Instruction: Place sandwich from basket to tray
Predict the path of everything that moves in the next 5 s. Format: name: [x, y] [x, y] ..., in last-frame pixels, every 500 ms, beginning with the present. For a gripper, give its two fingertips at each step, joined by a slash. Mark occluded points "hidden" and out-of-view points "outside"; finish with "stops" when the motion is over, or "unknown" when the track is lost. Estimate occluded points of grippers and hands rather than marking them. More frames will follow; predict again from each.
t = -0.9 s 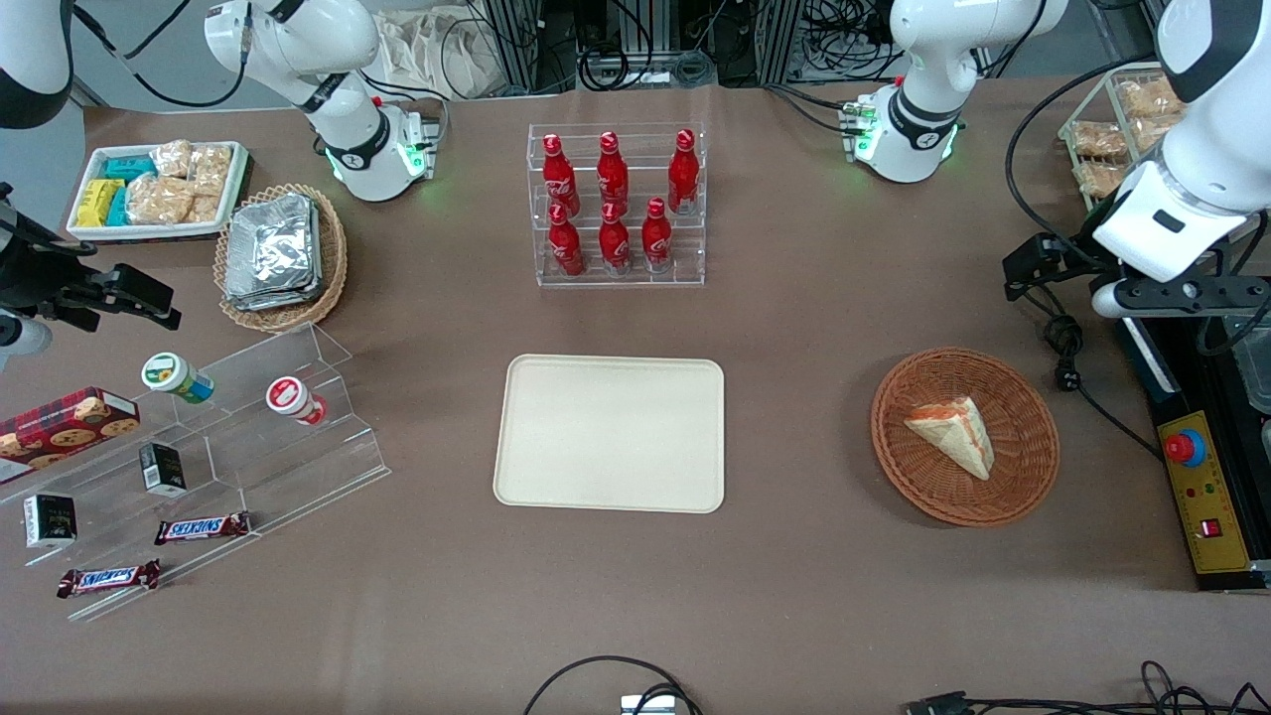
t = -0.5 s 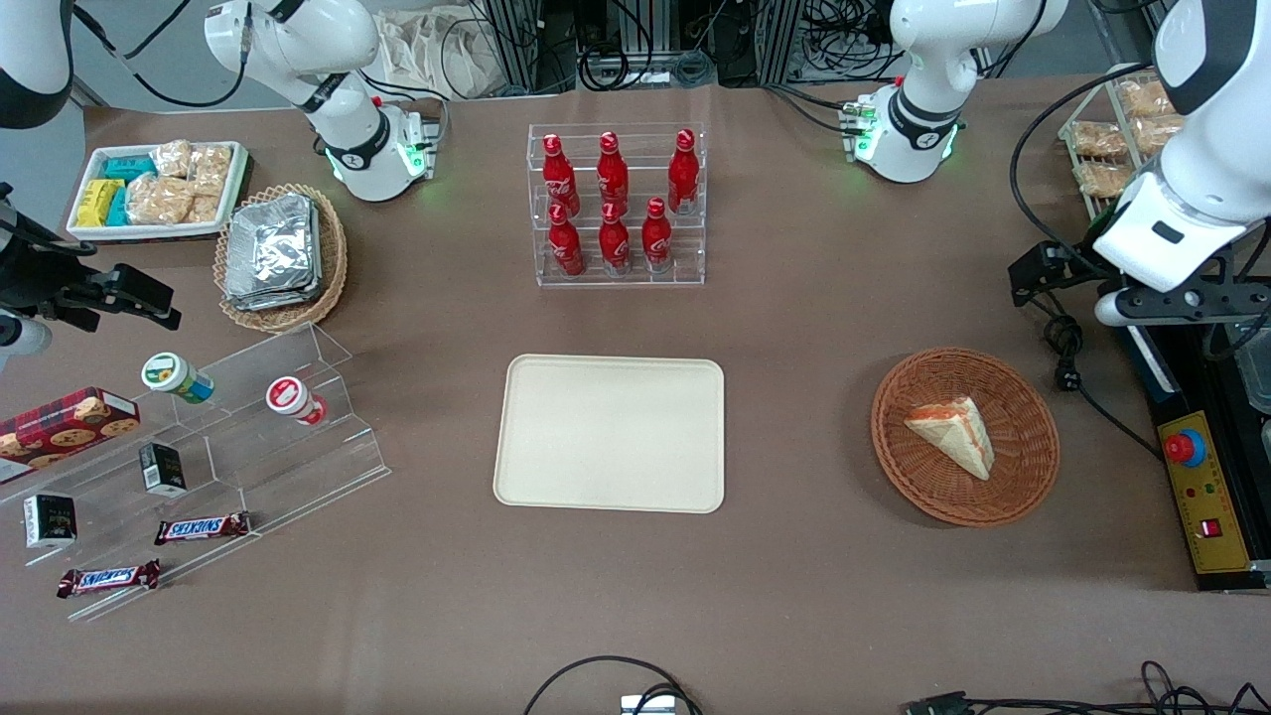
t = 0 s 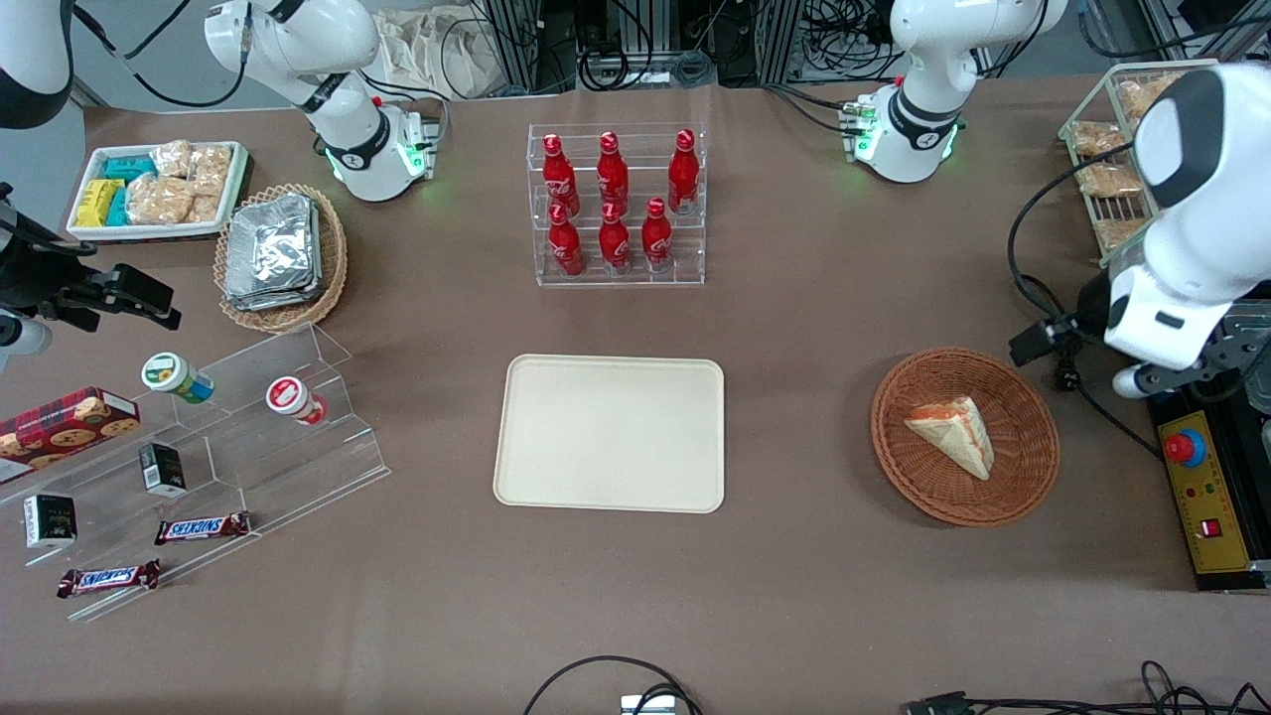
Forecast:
triangular sandwich: [953, 433] [953, 433] [953, 433] [953, 433] [959, 431] [1003, 378] [956, 346] [835, 352] [768, 384] [702, 416] [674, 433]
gripper: [1019, 358]/[1084, 336] [995, 412]/[1037, 370] [958, 441]/[987, 395] [942, 444]/[964, 406] [953, 428]/[963, 413] [1028, 354]/[1040, 346] [957, 317]/[971, 311] [795, 304]/[809, 302] [687, 341]/[699, 342] [683, 396]/[694, 396] [678, 410]/[688, 411]

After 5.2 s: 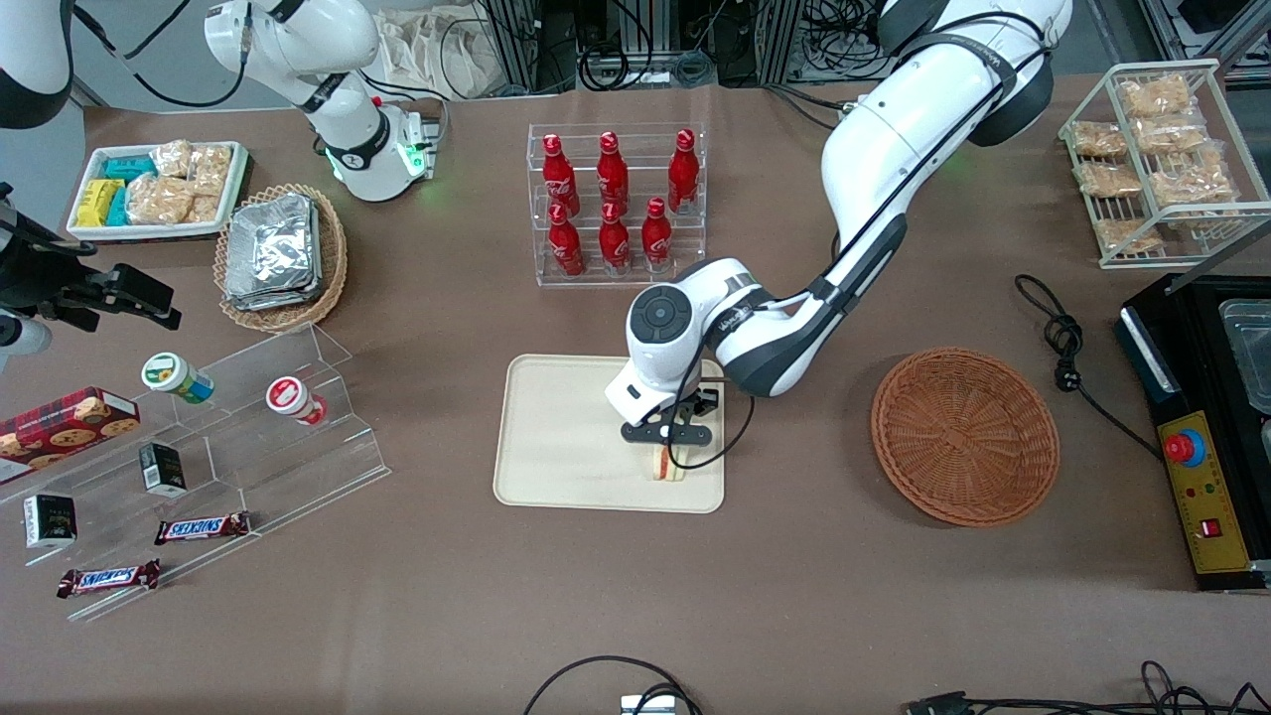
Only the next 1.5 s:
gripper: [667, 417]/[686, 417] [664, 412]/[718, 409] [722, 380]/[789, 374] [899, 362]/[973, 359]

